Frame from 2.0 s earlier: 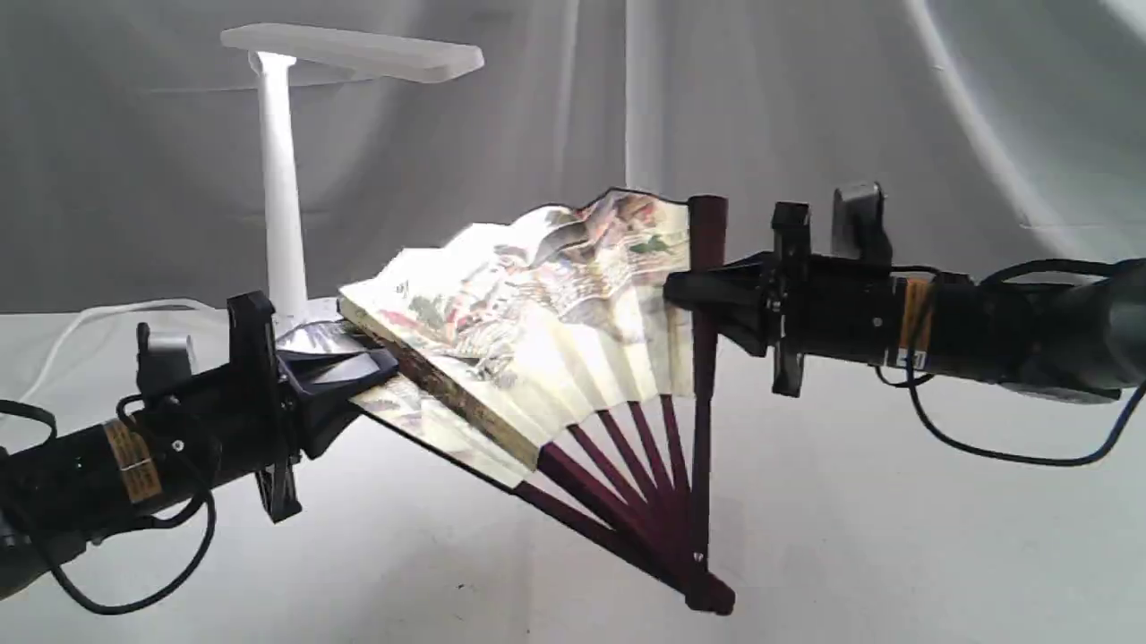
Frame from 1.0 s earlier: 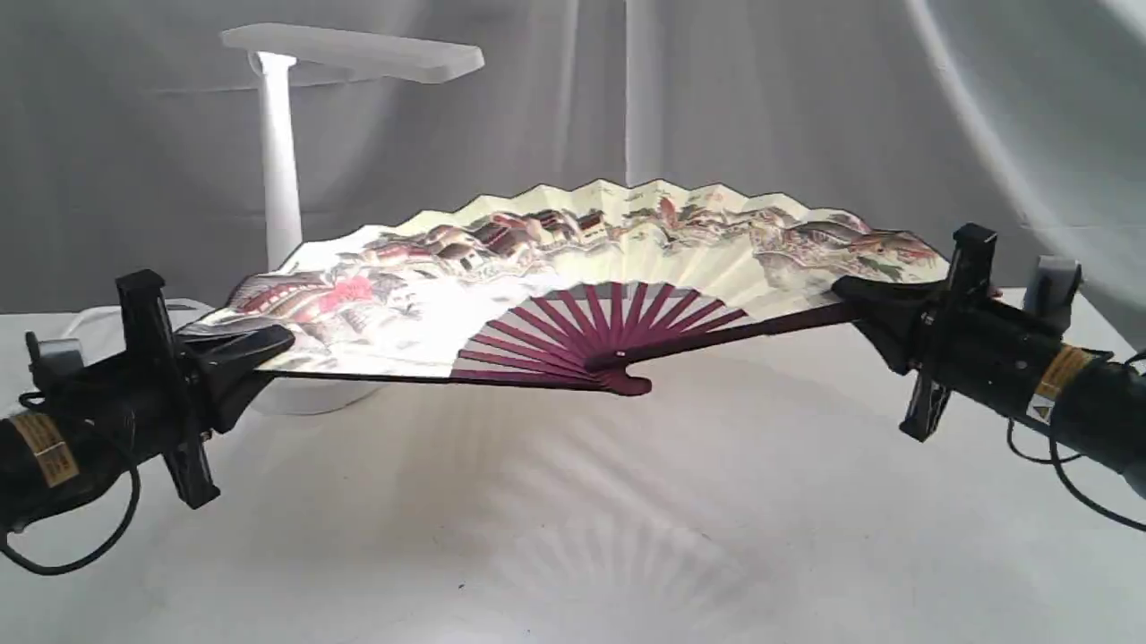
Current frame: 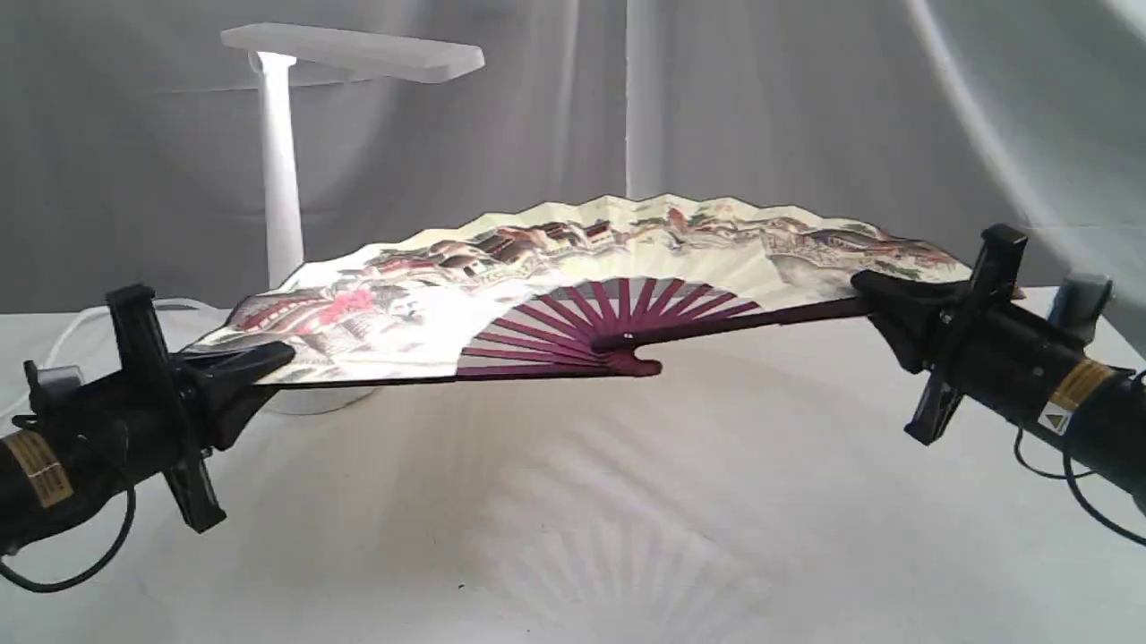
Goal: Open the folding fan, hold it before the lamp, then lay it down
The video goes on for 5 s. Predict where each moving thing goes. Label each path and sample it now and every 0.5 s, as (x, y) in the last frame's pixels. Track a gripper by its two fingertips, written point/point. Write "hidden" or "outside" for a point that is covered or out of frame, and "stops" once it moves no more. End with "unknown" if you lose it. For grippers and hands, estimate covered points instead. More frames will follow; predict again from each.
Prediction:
painted folding fan: (584, 292) (568, 217) (554, 156) (552, 192) (562, 352) (598, 433) (612, 472) (597, 494) stops
robot's left gripper: (285, 355)/(285, 354) (254, 261)/(254, 259) (230, 209)/(229, 207) (237, 229)/(236, 226) (238, 407)/(238, 405) (265, 523)/(265, 521) (275, 541)/(275, 532) (244, 574)/(245, 460) (152, 580)/(156, 464) (93, 506)/(116, 441) (148, 400)/(170, 390)
robot's right gripper: (866, 282)/(864, 288) (886, 195)/(884, 202) (894, 164)/(892, 170) (886, 176)/(884, 183) (857, 398)/(856, 403) (916, 464)/(916, 469) (926, 458)/(925, 469) (973, 399)/(967, 493) (1036, 430)/(1053, 510) (1038, 406)/(1078, 428) (926, 364)/(940, 362)

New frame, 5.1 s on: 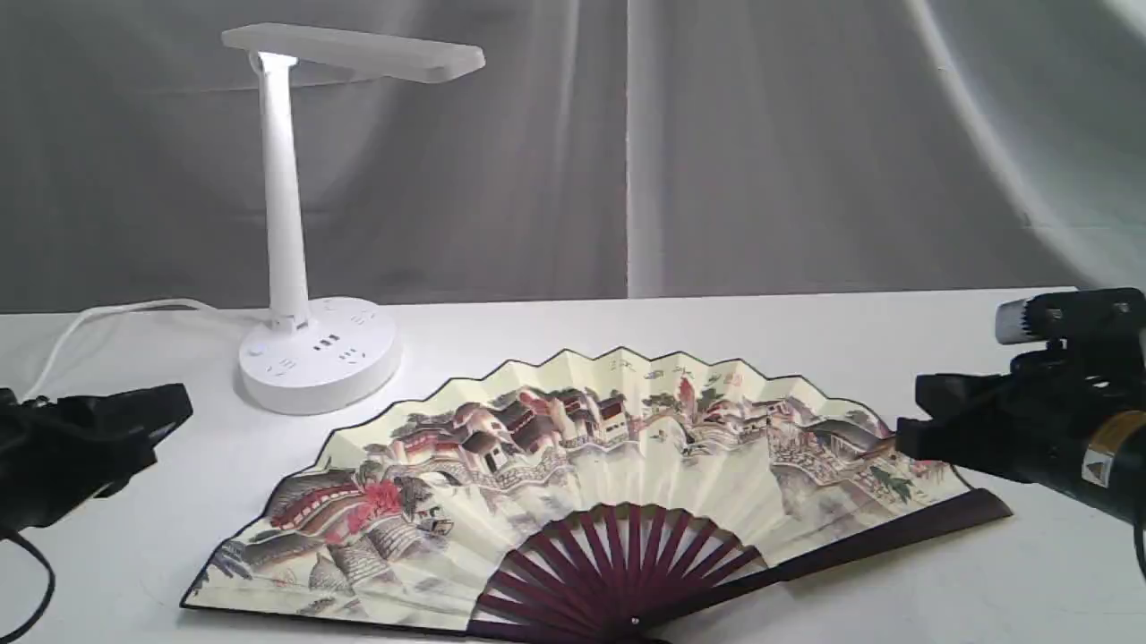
robot's left gripper: (159, 398)/(189, 393) (26, 578)/(79, 569) (27, 605)/(78, 590) (5, 601)/(5, 601) outside outside outside outside outside stops
robot's right gripper: (923, 383)/(936, 382) (1045, 519)/(1045, 519) (1055, 534)/(1055, 534) (1104, 539)/(1104, 539) outside outside outside outside outside outside outside

